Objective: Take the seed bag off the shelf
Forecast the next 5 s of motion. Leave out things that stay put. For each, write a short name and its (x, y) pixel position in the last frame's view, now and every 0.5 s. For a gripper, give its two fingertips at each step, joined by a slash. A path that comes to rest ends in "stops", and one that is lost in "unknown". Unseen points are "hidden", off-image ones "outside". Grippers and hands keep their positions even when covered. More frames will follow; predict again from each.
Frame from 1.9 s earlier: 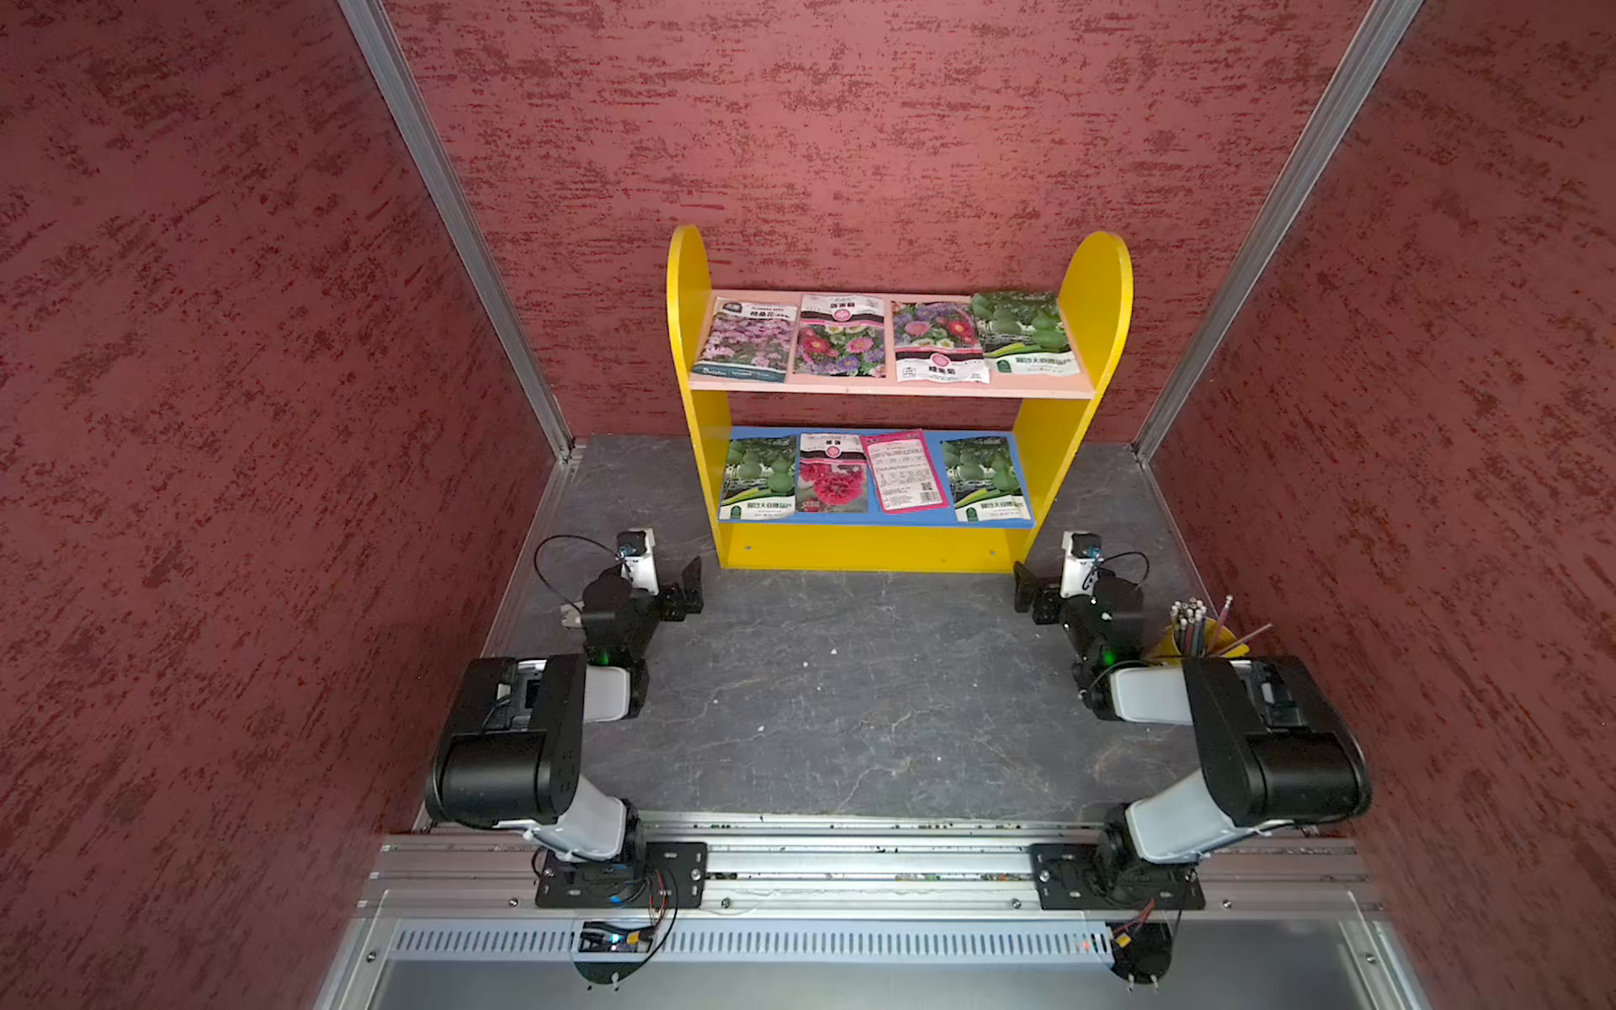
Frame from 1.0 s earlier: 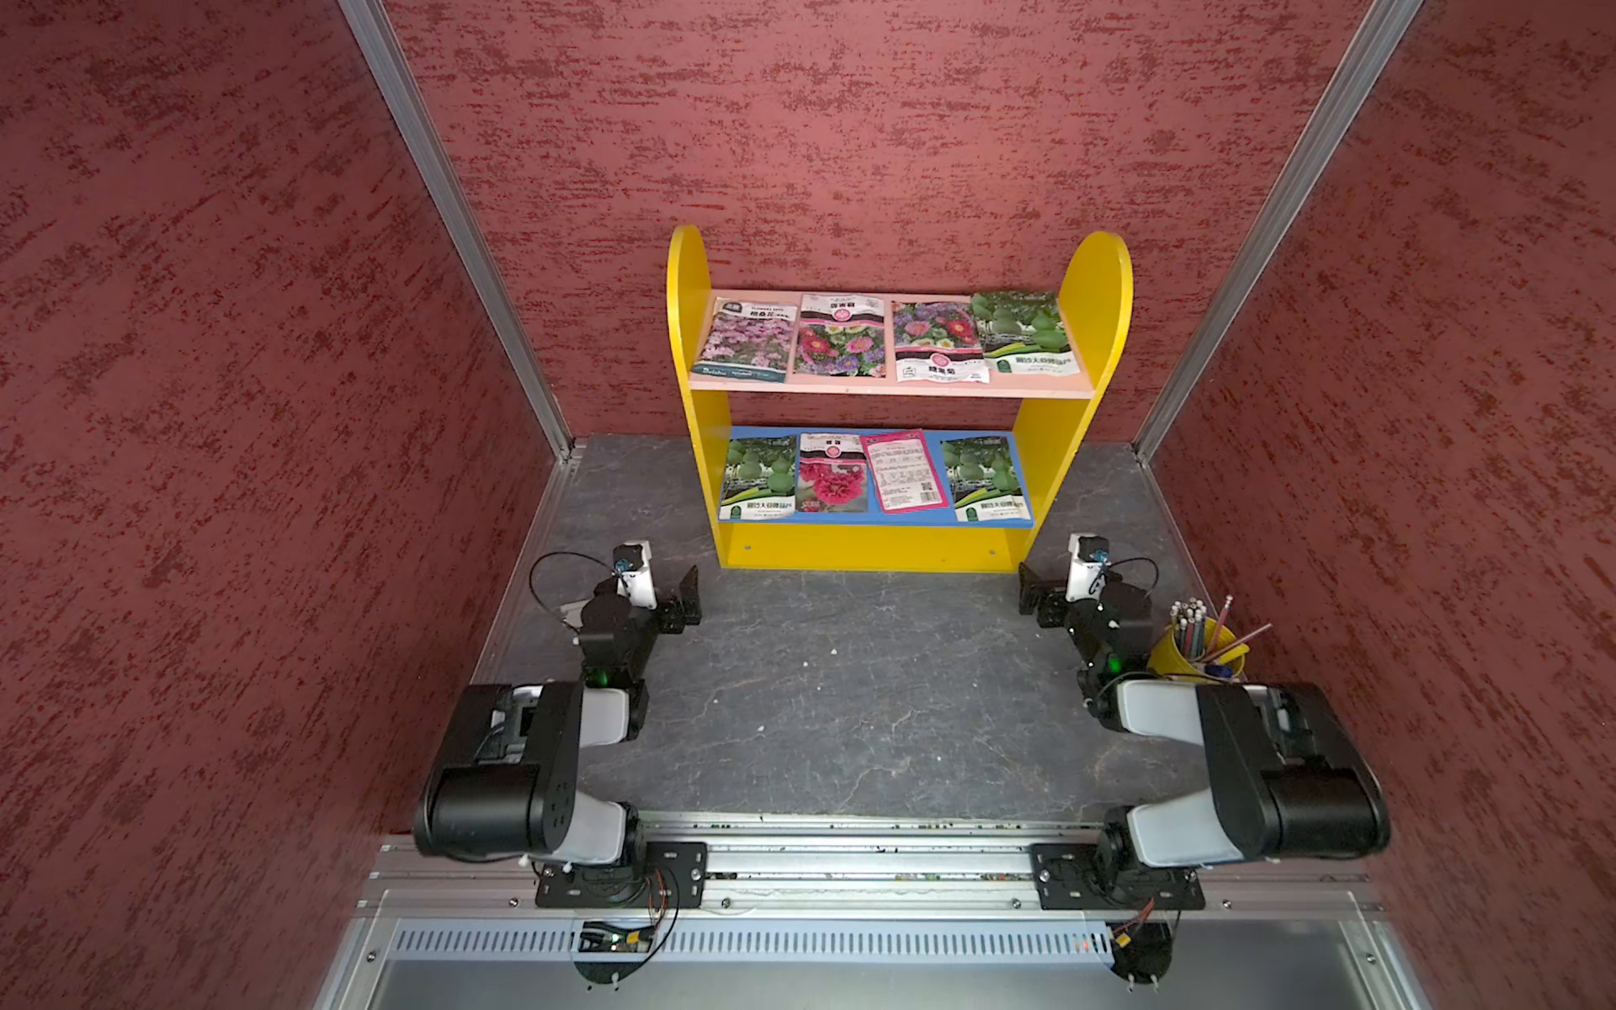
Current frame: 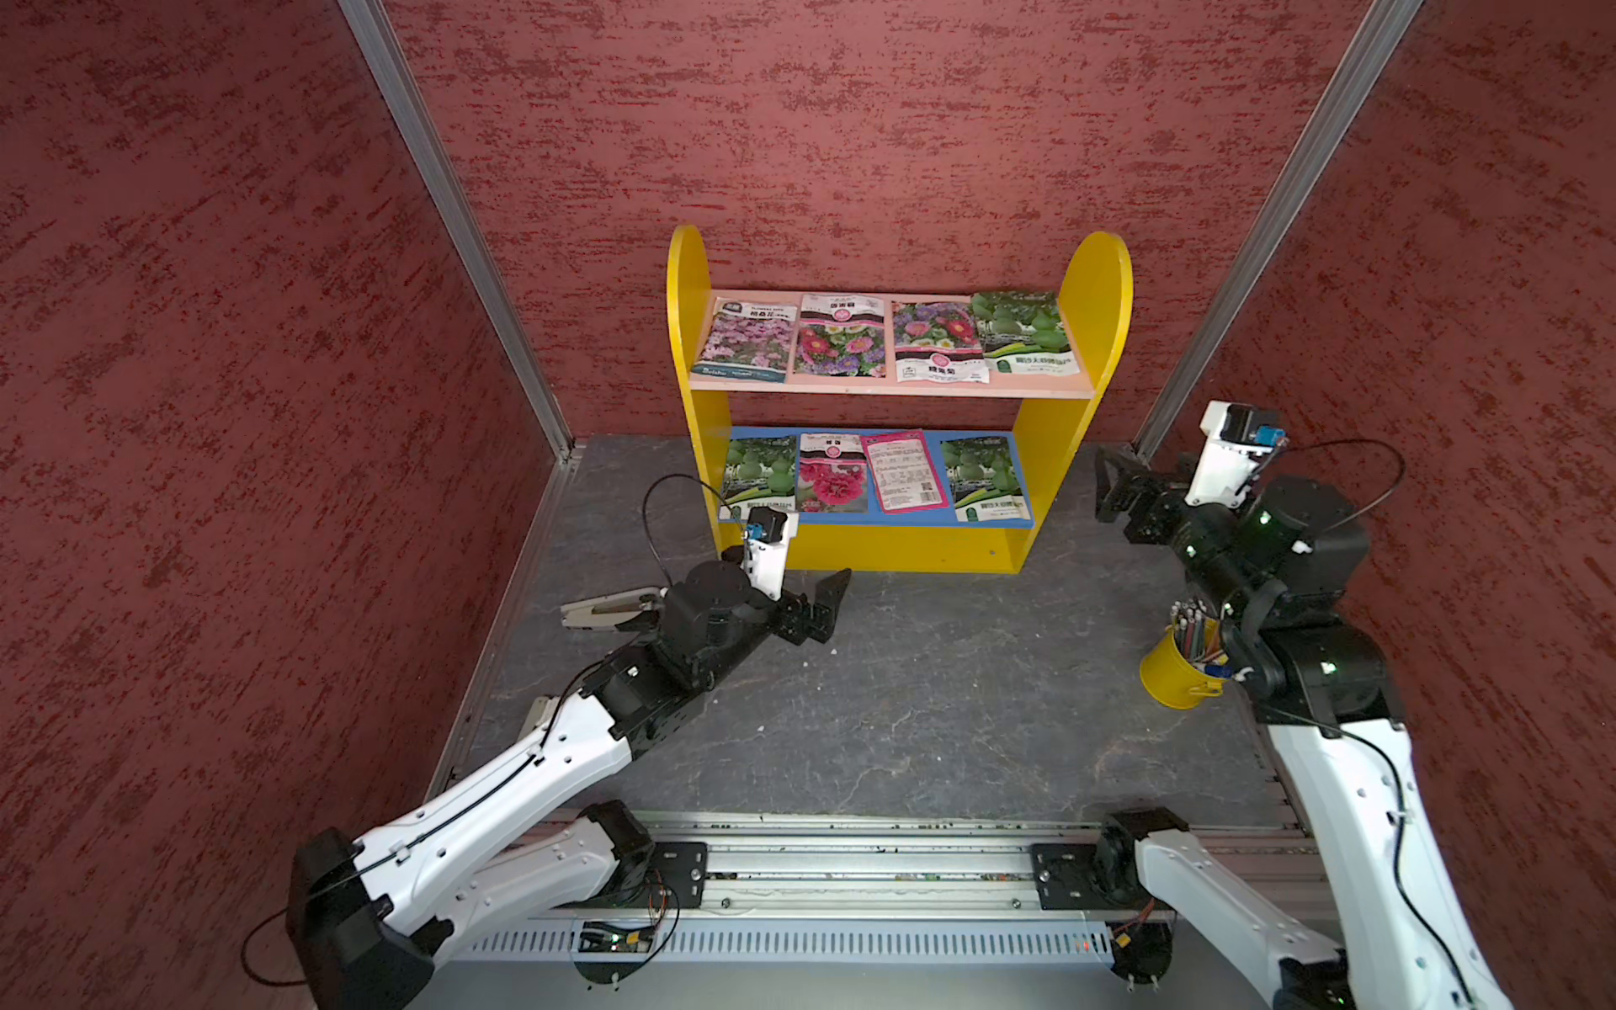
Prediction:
robot's left gripper: (785, 547)/(849, 574) (833, 579)/(893, 611) (848, 589)/(907, 618) (849, 591)/(908, 619) (848, 590)/(907, 618) (847, 594)/(905, 622) (847, 595)/(905, 622) (847, 594)/(905, 622) (840, 596)/(899, 624) stops
robot's right gripper: (1097, 452)/(1173, 457) (1020, 364)/(1098, 356) (970, 344)/(1039, 335) (990, 342)/(1055, 339) (1001, 348)/(1061, 347) (1018, 365)/(1079, 365) (1024, 379)/(1085, 381) (1008, 336)/(1077, 332) (977, 347)/(1048, 338) (989, 353)/(1059, 351) (1002, 364)/(1074, 370)

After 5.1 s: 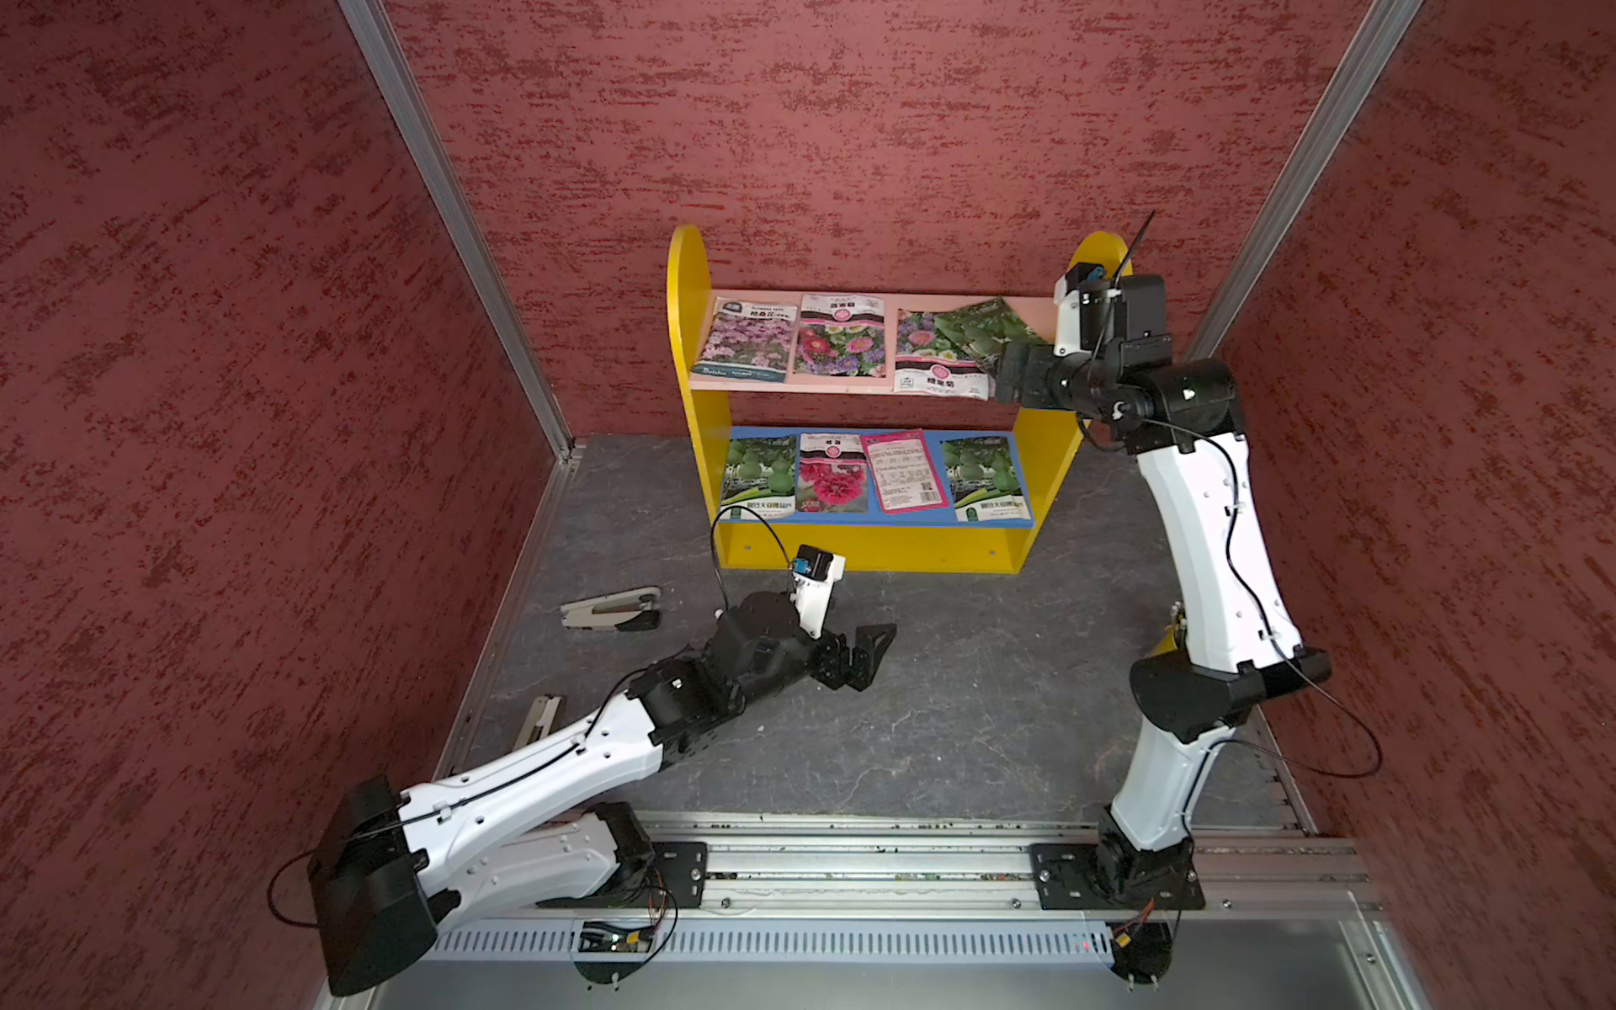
green vegetable seed bag: (1005, 346) (1005, 346) (1005, 346) (1005, 346) (1005, 346) (1005, 346) (1009, 334) (1017, 307) (1022, 308) (978, 351) (922, 380)
robot's left gripper: (837, 603)/(895, 631) (838, 601)/(896, 629) (844, 606)/(900, 632) (837, 602)/(893, 627) (830, 604)/(885, 627) (824, 604)/(880, 627) (822, 602)/(877, 625) (823, 597)/(877, 621) (864, 552)/(903, 566) (904, 480)/(926, 485) (907, 431)/(914, 432)
robot's right gripper: (1003, 366)/(1074, 371) (1018, 356)/(1091, 365) (1034, 399)/(1068, 429) (1002, 374)/(1011, 407) (1008, 368)/(1012, 395) (1014, 377)/(1015, 392) (1014, 383)/(1014, 384) (1019, 366)/(1019, 367) (1025, 382)/(1025, 383) (992, 431)/(992, 431) (940, 464)/(940, 465)

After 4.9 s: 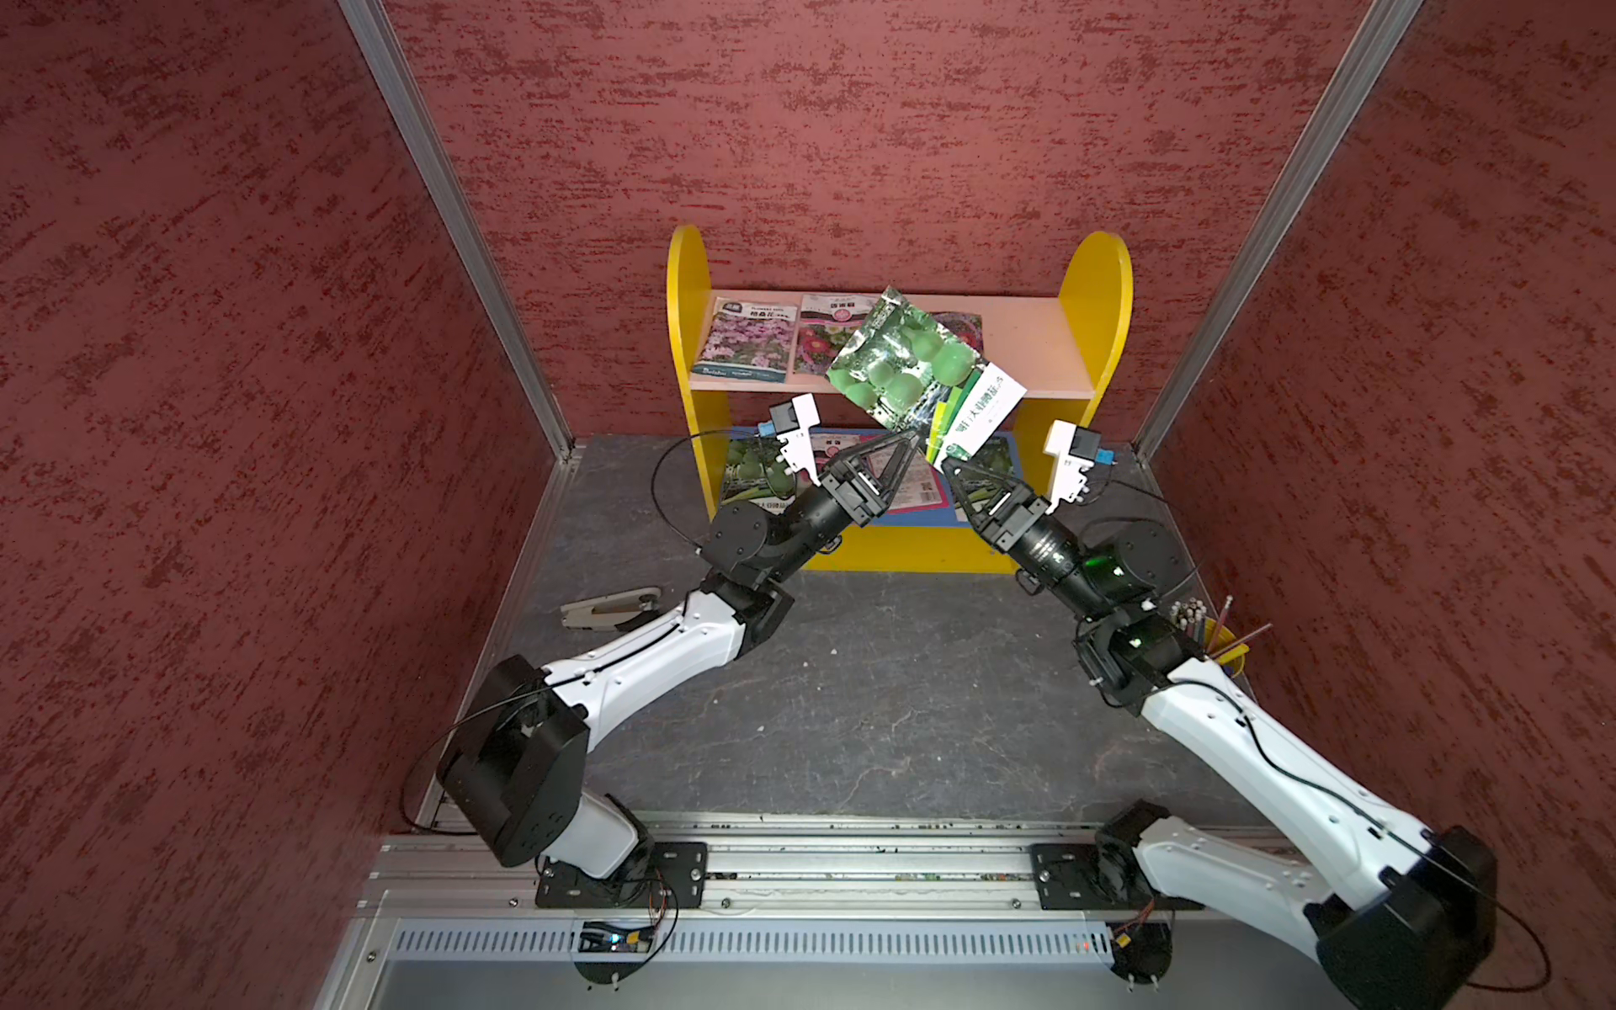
green vegetable seed bag: (924, 379) (909, 389) (864, 389) (883, 469) (896, 529) (895, 537) (864, 581) (793, 616) (736, 615) (724, 621) (726, 632)
robot's left gripper: (907, 432)/(917, 434) (899, 424)/(899, 424) (852, 427)/(852, 427) (848, 511)/(848, 512) (863, 552)/(863, 553) (859, 549)/(860, 559) (773, 523)/(809, 536) (727, 561)/(779, 567) (712, 577)/(767, 587) (720, 588)/(772, 598) (721, 592)/(772, 602)
robot's right gripper: (946, 462)/(946, 462) (932, 468)/(932, 469) (934, 497)/(950, 491) (939, 540)/(958, 514) (932, 556)/(938, 544) (933, 550)/(934, 550) (898, 598)/(899, 598) (813, 633)/(814, 633) (751, 619)/(751, 619) (741, 626)/(742, 626) (749, 636)/(751, 636)

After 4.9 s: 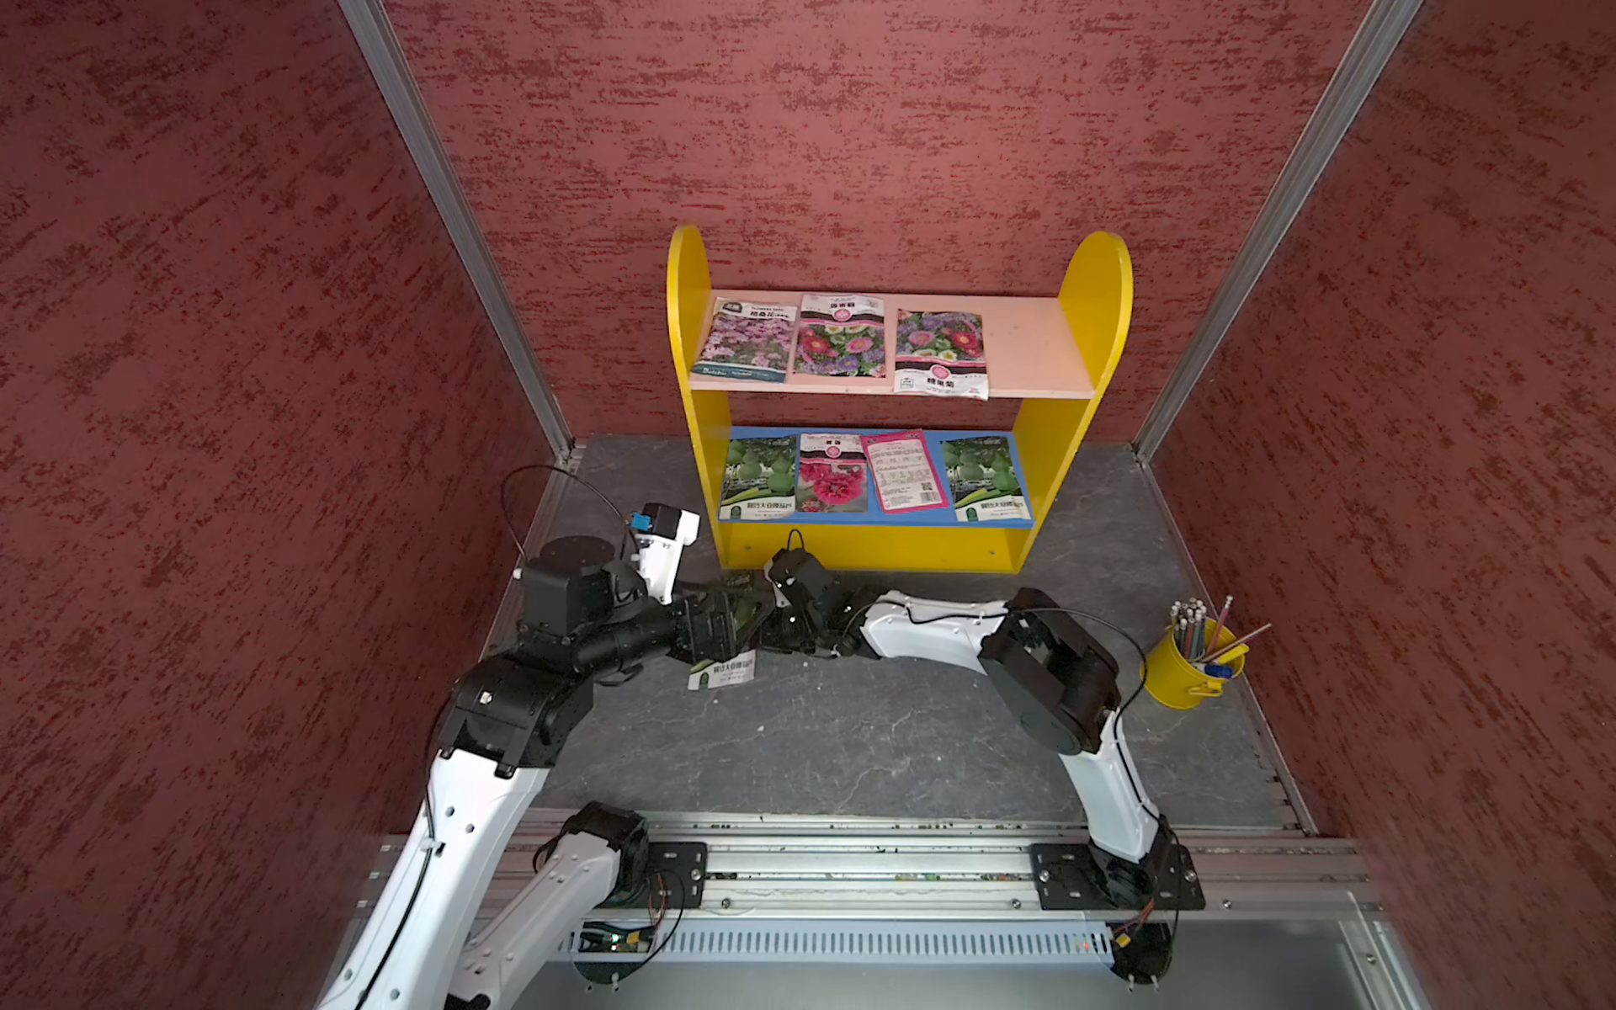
robot's left gripper: (721, 591)/(772, 601) (721, 593)/(773, 603) (722, 594)/(774, 604) (723, 594)/(774, 604) (723, 593)/(774, 602) (726, 581)/(777, 582) (733, 571)/(782, 571) (752, 568)/(800, 571) (769, 574)/(819, 582) stops
robot's right gripper: (747, 635)/(747, 635) (756, 636)/(761, 637) (764, 630)/(766, 631) (758, 616)/(768, 620) (772, 615)/(793, 620) (773, 588)/(808, 590) (817, 559)/(869, 543) (860, 466)/(929, 436) (859, 374)/(937, 346) (897, 349)/(966, 335) (902, 367)/(965, 354)

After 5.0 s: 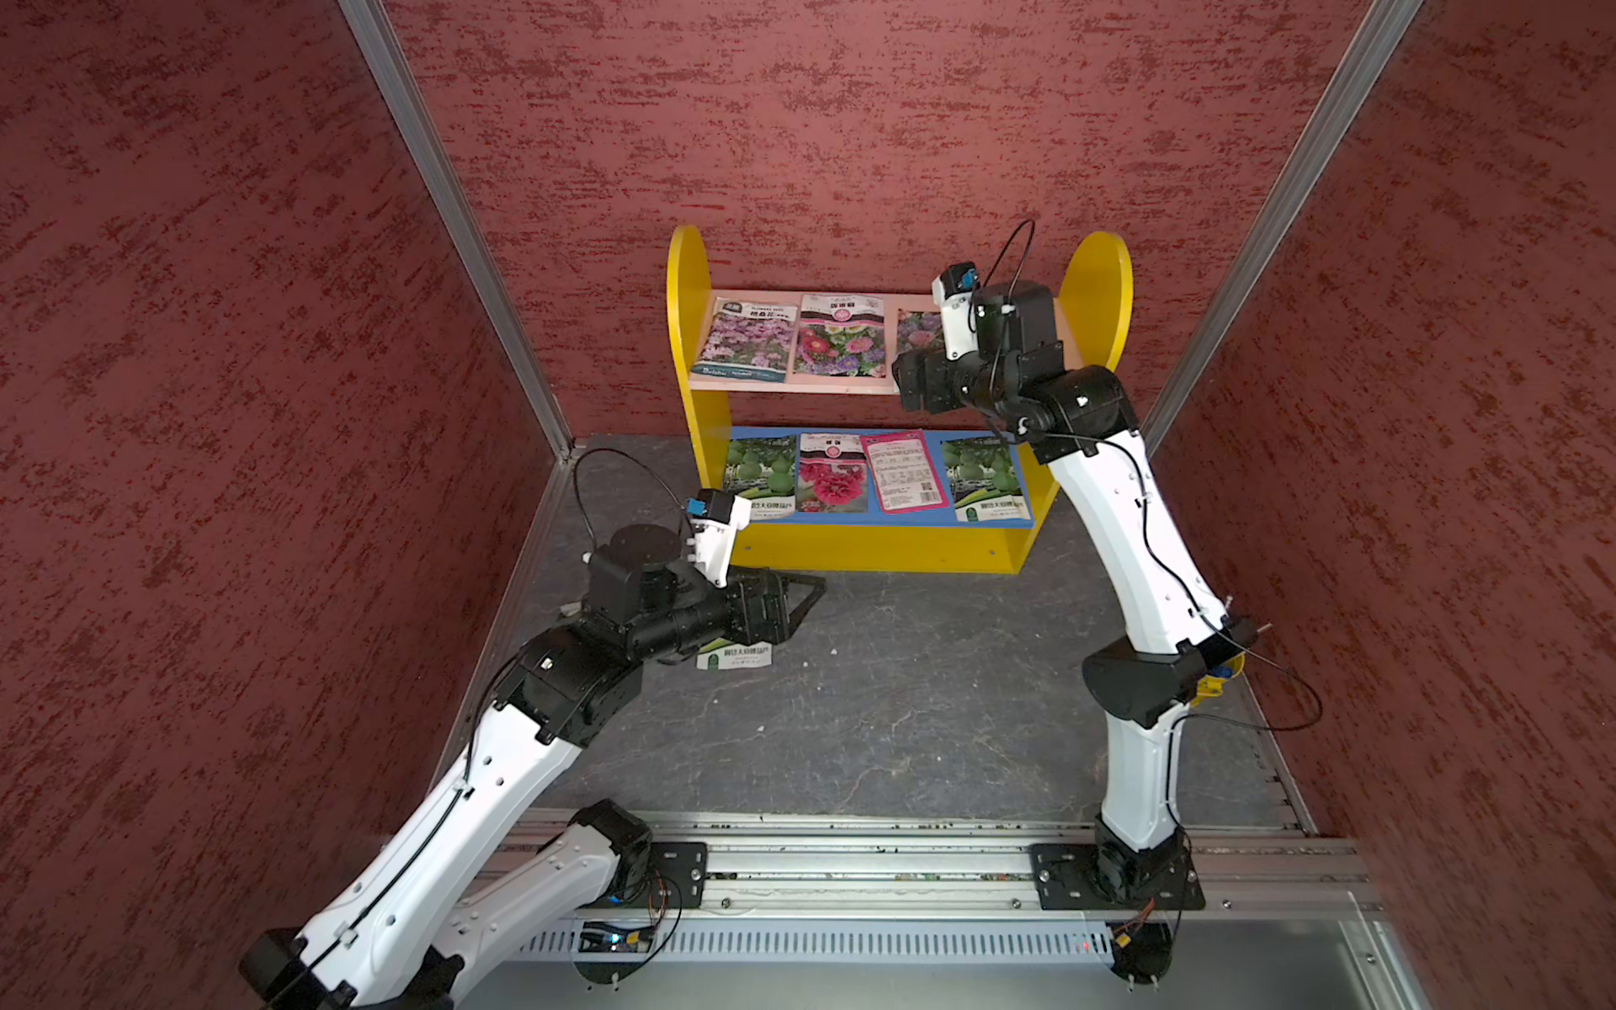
colourful flower seed bag: (942, 353) (947, 359) (949, 361) (949, 361) (949, 361) (949, 361) (951, 365) (959, 384) (950, 430) (916, 481) (907, 504)
robot's left gripper: (772, 576)/(824, 586) (772, 578)/(825, 587) (772, 577)/(825, 587) (773, 580)/(826, 590) (772, 583)/(824, 594) (772, 584)/(823, 596) (773, 588)/(824, 598) (820, 561)/(854, 558) (861, 517)/(881, 511) (889, 484)/(895, 480) (896, 492)/(896, 492)
robot's right gripper: (902, 366)/(965, 353) (913, 378)/(976, 365) (923, 365)/(990, 353) (1031, 394)/(1083, 411) (986, 401)/(1006, 429) (980, 385)/(988, 402) (992, 386)/(993, 389) (1004, 396)/(1004, 397) (991, 474)/(991, 474) (964, 526)/(964, 526) (955, 537)/(959, 537)

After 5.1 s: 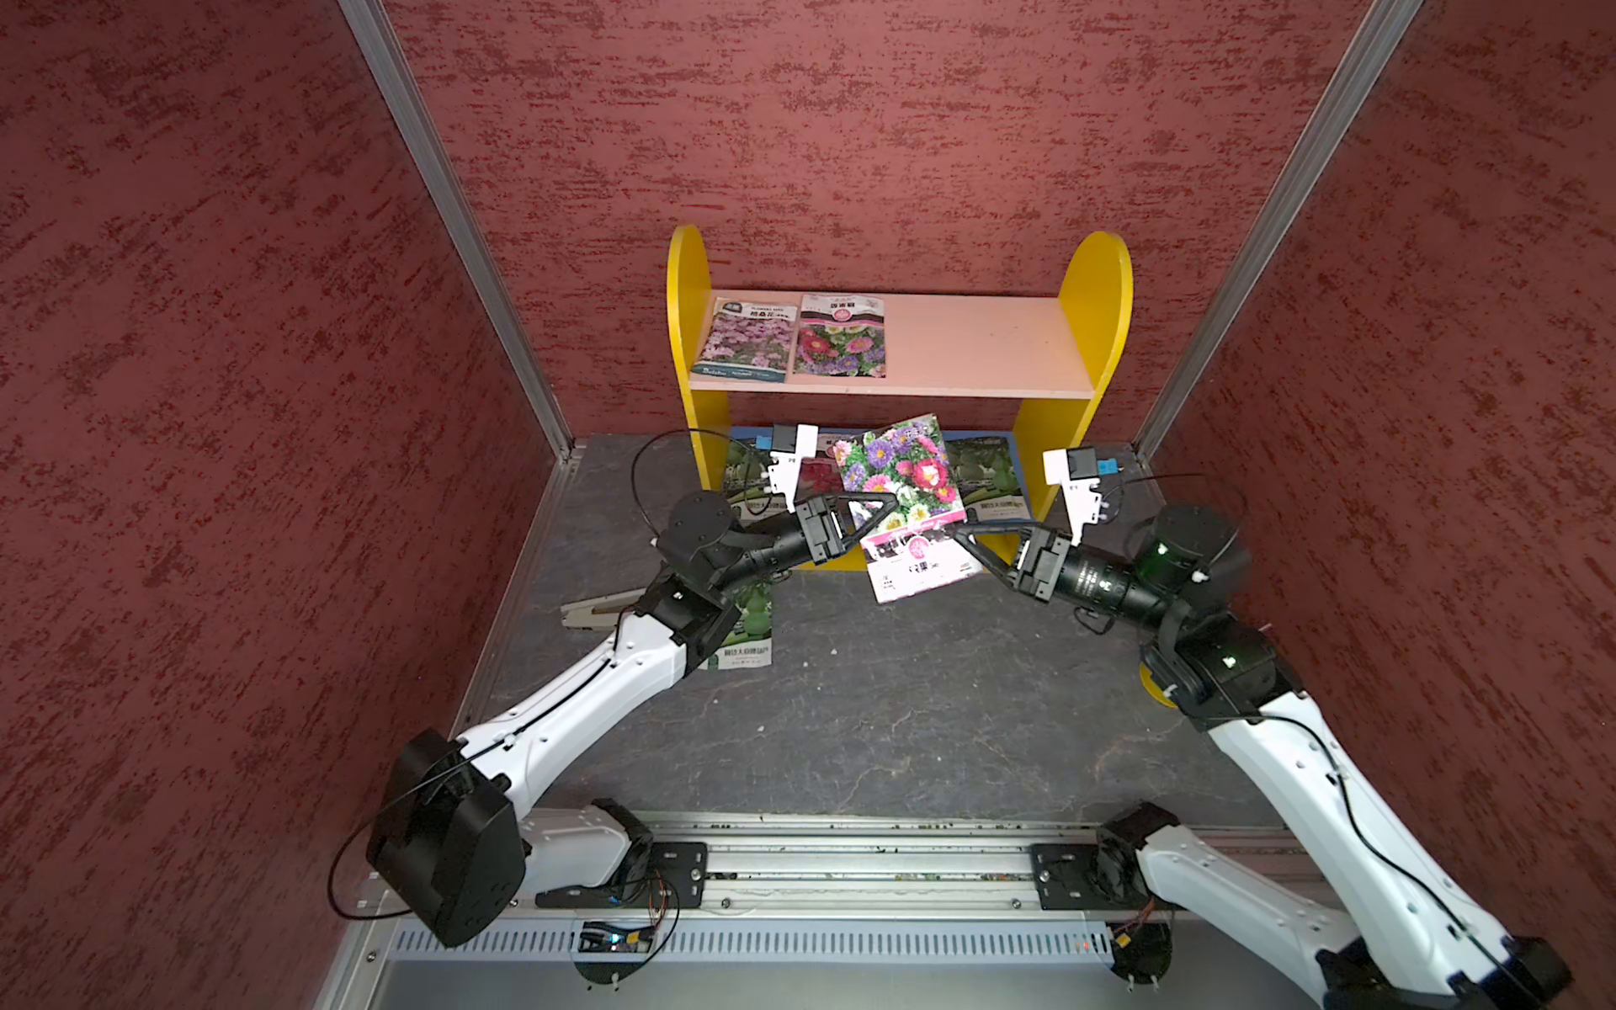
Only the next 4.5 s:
colourful flower seed bag: (906, 508) (903, 524) (899, 540) (900, 540) (901, 540) (896, 556) (887, 583) (870, 601) (843, 606) (821, 611)
robot's left gripper: (895, 501)/(895, 501) (890, 530)/(891, 530) (892, 533)/(892, 533) (892, 535)/(892, 535) (892, 535)/(893, 535) (863, 523)/(878, 523) (779, 566)/(814, 579) (759, 615)/(802, 623) (758, 620)/(803, 626) (766, 600)/(813, 609)
robot's right gripper: (954, 533)/(960, 532) (947, 547)/(952, 543) (946, 556)/(953, 551) (944, 549)/(950, 545) (941, 539)/(941, 539) (945, 541)/(945, 541) (933, 584)/(934, 584) (881, 597)/(882, 598) (851, 610)/(852, 610) (835, 600)/(835, 600)

